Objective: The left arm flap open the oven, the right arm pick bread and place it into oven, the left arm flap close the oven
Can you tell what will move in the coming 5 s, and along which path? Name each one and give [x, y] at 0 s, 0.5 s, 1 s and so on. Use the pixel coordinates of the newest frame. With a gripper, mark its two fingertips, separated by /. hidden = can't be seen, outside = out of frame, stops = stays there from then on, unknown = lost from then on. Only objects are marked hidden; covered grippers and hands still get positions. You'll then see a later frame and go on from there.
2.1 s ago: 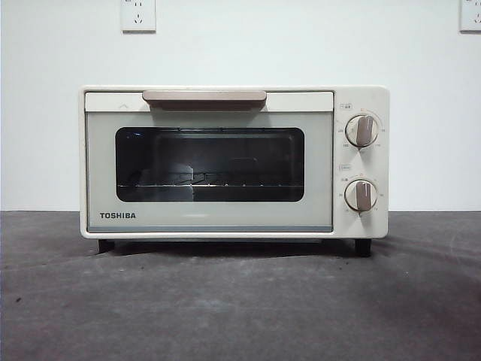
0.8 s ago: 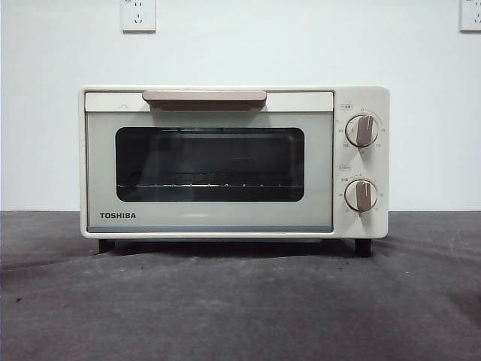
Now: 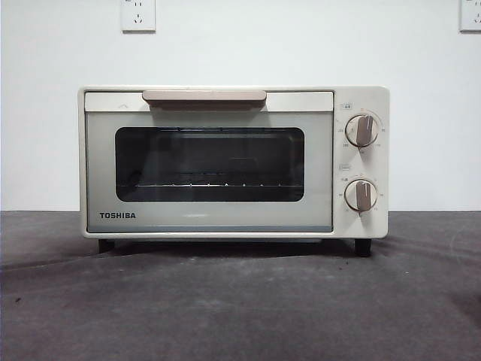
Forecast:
golden bread roll: hidden hidden hidden hidden hidden hidden hidden [475, 228] [479, 121] hidden hidden
left gripper: outside outside outside outside outside outside outside outside outside [138, 31]/[143, 26] [180, 60]/[185, 55]

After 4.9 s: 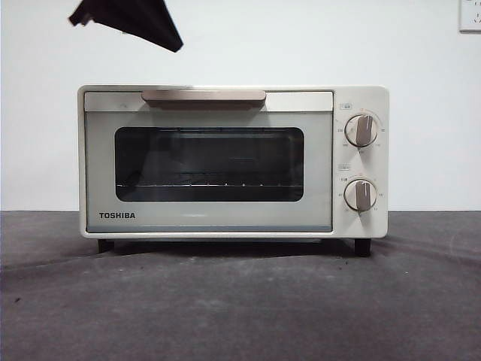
oven door with glass window: [209, 162] [209, 162] [209, 162] [207, 160] [205, 163] [201, 183] [198, 203] [195, 255] stops
golden bread roll: hidden hidden hidden hidden hidden hidden hidden hidden [477, 2] [338, 65] [263, 126]
left gripper: [176, 51]/[181, 46] [189, 82]/[195, 77] [185, 92]/[191, 88] [182, 95]/[188, 91] [176, 114]/[182, 110] [154, 166]/[161, 160] [146, 206]/[155, 199] [124, 226]/[135, 220] outside outside outside

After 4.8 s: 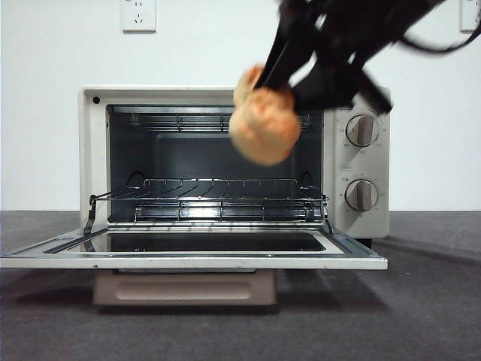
oven door with glass window: [195, 256] [195, 256] [195, 256] [197, 256] [198, 256] [196, 256] [196, 256] [196, 256] [196, 256] [198, 225] [205, 175]
golden bread roll: [264, 118] [262, 135] [259, 152] [258, 161] [253, 174] [252, 174] [252, 174] [252, 174] [252, 174] [251, 169] [249, 164]
left gripper: outside outside outside outside outside outside [49, 95]/[54, 88] [12, 208]/[20, 199] outside [30, 260]/[34, 254] [73, 171]/[75, 167]
right gripper: [255, 89]/[278, 108] [254, 112]/[276, 128] [254, 134]/[274, 147] [241, 139]/[276, 156] [234, 88]/[297, 126] [254, 12]/[324, 68] outside outside outside outside outside

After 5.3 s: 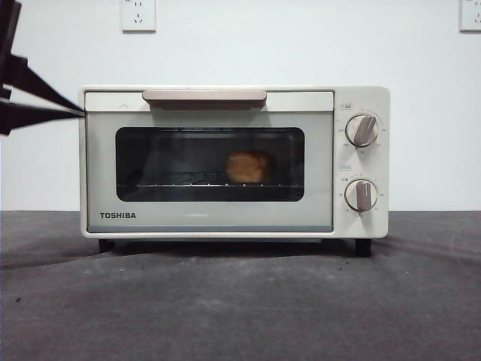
left gripper: [84, 116]/[85, 113] [92, 84]/[93, 81] outside outside outside outside outside outside outside outside outside

